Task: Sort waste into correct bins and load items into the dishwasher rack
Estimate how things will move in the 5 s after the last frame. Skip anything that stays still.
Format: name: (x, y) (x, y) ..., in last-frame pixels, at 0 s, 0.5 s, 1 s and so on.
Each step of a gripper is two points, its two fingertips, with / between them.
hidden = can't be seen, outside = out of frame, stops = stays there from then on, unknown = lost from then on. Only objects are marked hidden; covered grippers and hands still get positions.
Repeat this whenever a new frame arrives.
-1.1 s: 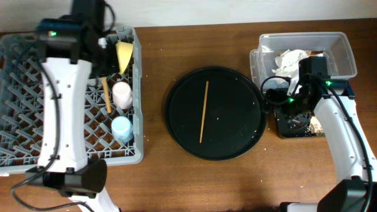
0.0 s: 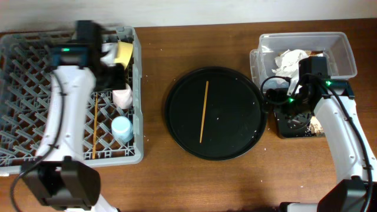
wooden chopstick: (204, 112) (204, 112) (201, 111) (156, 104) (111, 97) (86, 113) (93, 117) (96, 118) stops
robot's left gripper: (111, 85)/(127, 83) (203, 106)/(211, 108) (202, 109)/(203, 109) (203, 109)/(206, 109) (138, 74)/(138, 74) (88, 105)/(88, 105) (93, 99)/(113, 96) (107, 60)/(142, 65) stops
robot's right gripper: (261, 108)/(287, 118) (261, 108)/(287, 118) (261, 108)/(287, 119) (261, 108)/(288, 119) (261, 109)/(288, 119) (261, 109)/(288, 119) (259, 111)/(285, 121) (297, 113)/(337, 115) (300, 101)/(344, 95) (250, 133)/(279, 121) (253, 133)/(283, 124)

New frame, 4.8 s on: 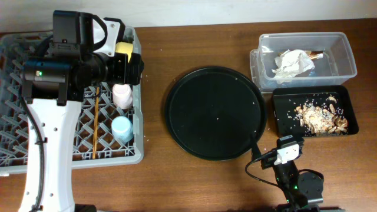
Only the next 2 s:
robot's left gripper: (108, 61)/(142, 65) (108, 61)/(142, 65) (100, 78)/(135, 85) (101, 131)/(133, 134) (101, 133)/(134, 136)

